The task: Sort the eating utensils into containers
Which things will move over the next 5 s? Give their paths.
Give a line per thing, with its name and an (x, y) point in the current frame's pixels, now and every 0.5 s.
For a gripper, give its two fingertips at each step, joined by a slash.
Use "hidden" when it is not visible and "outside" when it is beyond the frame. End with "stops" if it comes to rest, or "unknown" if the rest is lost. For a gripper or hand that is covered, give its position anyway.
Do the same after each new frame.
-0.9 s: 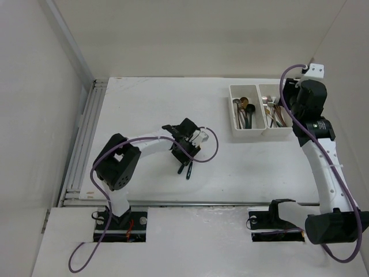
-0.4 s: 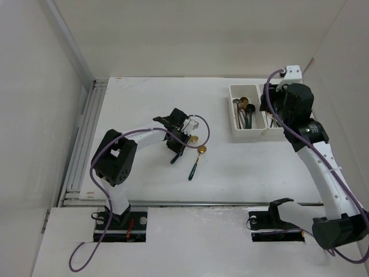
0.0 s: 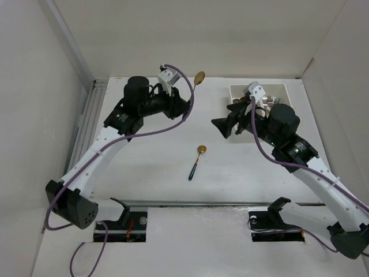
gold oval spoon with dark green handle: (193, 94) (195, 95) (202, 93) (217, 86) (230, 92) (242, 108) (244, 111) stops
gold round spoon with dark green handle: (197, 162) (197, 162) (197, 162) (197, 162) (197, 162) (197, 162) (197, 162) (197, 162) (196, 162) (206, 121) (234, 96)
robot's left gripper: (189, 104)/(191, 106) (194, 107)/(195, 108) (195, 110)/(196, 112) (186, 102)/(200, 117) (164, 110)/(184, 119) (153, 119)/(175, 126) (146, 116)/(168, 121) (134, 122)/(158, 125) (129, 124)/(153, 127) (128, 126)/(152, 129) (131, 126)/(155, 130)
robot's right gripper: (211, 119)/(225, 106) (186, 124)/(195, 112) (184, 120)/(191, 113) (190, 115)/(192, 113) (240, 105)/(243, 105) (246, 115)/(256, 114) (209, 119)/(229, 120) (187, 165)/(205, 167) (192, 170)/(194, 171) (195, 151)/(196, 151) (239, 97)/(241, 97)

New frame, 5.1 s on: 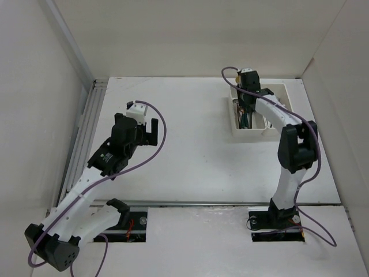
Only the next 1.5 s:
gold round spoon with dark green handle: (240, 97) (236, 106) (237, 111) (237, 111)
robot's left gripper: (132, 126)/(155, 130) (133, 126)/(156, 131) (123, 127)/(147, 129) (111, 127)/(136, 127)
robot's right gripper: (243, 102)/(244, 102) (239, 114)/(251, 111) (296, 91)/(322, 98) (314, 129)/(340, 142)

